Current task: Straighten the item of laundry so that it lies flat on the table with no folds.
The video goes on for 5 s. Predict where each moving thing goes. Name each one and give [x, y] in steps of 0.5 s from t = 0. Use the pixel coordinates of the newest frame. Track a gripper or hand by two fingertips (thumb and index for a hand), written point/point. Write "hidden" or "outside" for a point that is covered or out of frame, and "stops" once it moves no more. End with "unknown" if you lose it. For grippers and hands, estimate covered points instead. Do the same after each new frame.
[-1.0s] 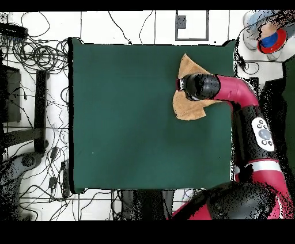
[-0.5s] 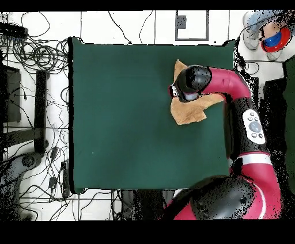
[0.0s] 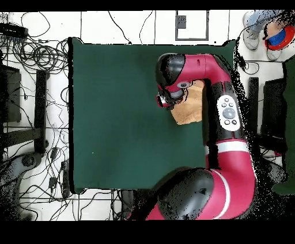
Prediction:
human hand: [281, 31]/[268, 37] [282, 30]/[269, 35] [283, 31]/[270, 35] [285, 33]/[272, 37] [284, 31]/[271, 36] [285, 34]/[273, 38] [287, 35]/[274, 39] [288, 36]/[276, 41] [289, 37]/[277, 41] outside outside
gripper: [171, 109]/[171, 109] [175, 104]/[175, 104] [176, 85]/[176, 85] [174, 85]/[174, 85] [171, 87]/[171, 87] [166, 89]/[174, 86] [166, 90]/[175, 87] [168, 91]/[176, 87] [176, 90]/[184, 85] [185, 95]/[193, 91] [188, 104]/[197, 101]

